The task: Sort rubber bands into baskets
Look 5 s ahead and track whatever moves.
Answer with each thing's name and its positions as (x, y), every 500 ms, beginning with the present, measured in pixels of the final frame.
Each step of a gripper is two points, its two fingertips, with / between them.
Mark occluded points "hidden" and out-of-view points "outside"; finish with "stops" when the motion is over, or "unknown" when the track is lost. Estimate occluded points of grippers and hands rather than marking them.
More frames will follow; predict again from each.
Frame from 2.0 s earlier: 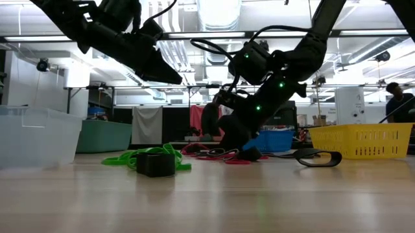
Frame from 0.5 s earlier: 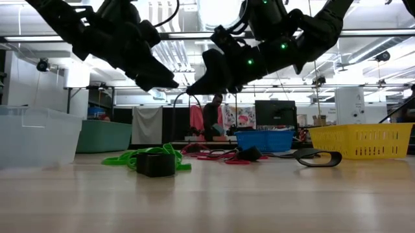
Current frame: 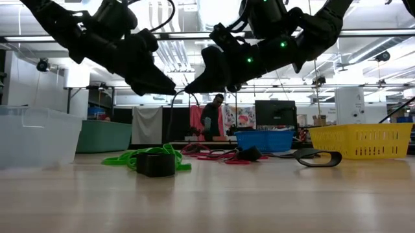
thin black rubber band: (185, 116) (185, 116) (176, 113) (150, 105) (55, 80) hidden hidden hidden hidden hidden hidden
robot's left gripper: (175, 92)/(174, 86) (183, 105)/(182, 102) (183, 104)/(183, 104) (158, 63)/(158, 63) (51, 43)/(51, 43) (1, 73)/(1, 73) (0, 83)/(0, 83) (14, 104)/(10, 100) (83, 95)/(72, 87) (143, 67)/(133, 64) (143, 70)/(134, 67)
robot's right gripper: (186, 90)/(186, 90) (186, 89)/(186, 89) (186, 90)/(188, 91) (200, 75)/(205, 77) (202, 84)/(208, 85) (203, 89)/(208, 90) (203, 90)/(208, 90) (203, 90)/(209, 90) (206, 94)/(213, 96) (228, 119)/(232, 118) (215, 139)/(219, 136)

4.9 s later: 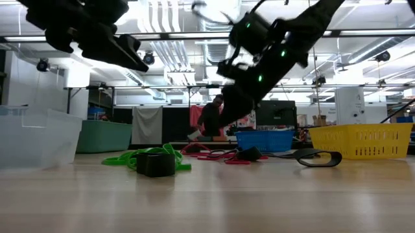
red rubber band: (196, 150) (197, 149) (197, 149) (197, 127) (215, 87) (305, 96) (326, 108) (339, 115) hidden hidden hidden
robot's left gripper: (145, 69)/(136, 67) (143, 74)/(137, 72) (154, 52)/(150, 49) (155, 52)/(150, 47) (156, 52)/(151, 48) (160, 50)/(156, 46) (165, 48)/(161, 44) (165, 48)/(161, 44) (165, 53)/(163, 50) (159, 76)/(160, 71) (168, 121)/(173, 119)
robot's right gripper: (216, 130)/(220, 127) (206, 158)/(212, 154) (207, 164)/(207, 164) (199, 108)/(199, 108) (216, 64)/(216, 64) (300, 75)/(300, 75) (346, 100)/(346, 100) (341, 103)/(342, 102) (315, 101)/(319, 101) (292, 95)/(296, 95) (290, 94)/(294, 94)

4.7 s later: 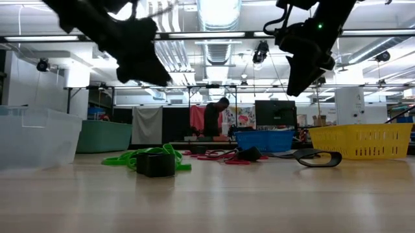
wide black rubber band: hidden hidden hidden hidden hidden (156, 142) (136, 114) (108, 105) (104, 113) hidden hidden
robot's left gripper: (166, 86)/(169, 82) (165, 134)/(172, 134) (160, 145)/(174, 146) (156, 149)/(170, 151) (158, 150)/(167, 151) (160, 151)/(160, 151) (129, 105)/(129, 105) (100, 107)/(100, 107) (97, 106)/(101, 109) (130, 105)/(131, 106) (147, 91)/(144, 90)
robot's right gripper: (290, 94)/(295, 94) (289, 94)/(293, 93) (288, 93)/(292, 92) (285, 92)/(289, 91) (284, 91)/(287, 90) (283, 91)/(287, 90) (278, 89)/(282, 89) (271, 89)/(275, 89) (268, 87)/(273, 88) (252, 79)/(258, 81) (234, 103)/(236, 103)

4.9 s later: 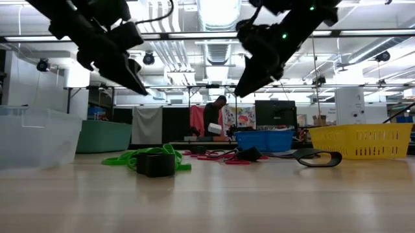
red rubber band: (241, 158) (241, 158) (241, 158) (241, 158) (243, 158) (243, 158) (243, 158) (243, 158) (240, 151) (238, 127) (246, 84)
robot's left gripper: (146, 93)/(143, 92) (151, 87)/(148, 86) (156, 91)/(153, 90) (159, 93)/(157, 92) (164, 90)/(162, 89) (164, 91)/(162, 90) (165, 97)/(163, 96) (167, 101)/(165, 100) stops
robot's right gripper: (236, 96)/(239, 96) (267, 146)/(263, 142) (257, 166)/(252, 161) (255, 168)/(255, 168) (245, 104)/(245, 104) (259, 139)/(259, 138) (260, 162)/(255, 158) (260, 173)/(258, 172) (246, 137)/(246, 137) (240, 90)/(240, 90) (244, 39)/(244, 39)

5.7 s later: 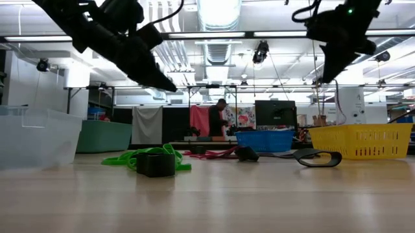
red rubber band: (331, 104) (326, 118) (320, 126) (320, 126) (320, 126) hidden (321, 124) hidden hidden hidden hidden
robot's left gripper: (175, 89)/(174, 88) (180, 81)/(179, 79) (181, 79)/(180, 77) (181, 79)/(181, 77) (180, 80)/(180, 78) (180, 80)/(180, 78) (180, 81)/(179, 79) (180, 81)/(179, 79) (171, 93)/(170, 91) (181, 110)/(180, 108) (197, 138)/(195, 139)
robot's right gripper: (327, 82)/(327, 82) (343, 105)/(343, 105) (324, 99)/(325, 99) (316, 113)/(326, 113) (320, 135)/(330, 133) (322, 134)/(322, 134) (321, 107)/(321, 107) (342, 105)/(347, 104) (288, 94)/(296, 94) (260, 81)/(265, 83) (260, 81)/(265, 83)

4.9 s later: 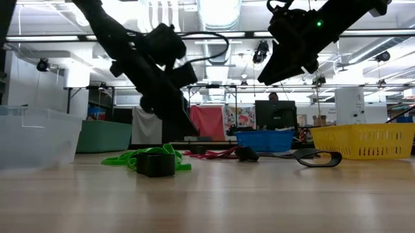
robot's left gripper: (197, 134)/(195, 135) (179, 145)/(174, 146) (148, 150)/(139, 150) (132, 155)/(124, 154) (130, 156)/(130, 156) (161, 117)/(161, 117) (137, 135)/(135, 135) (130, 155)/(125, 155) (146, 147)/(146, 147) (141, 131)/(140, 131) (133, 160)/(131, 160)

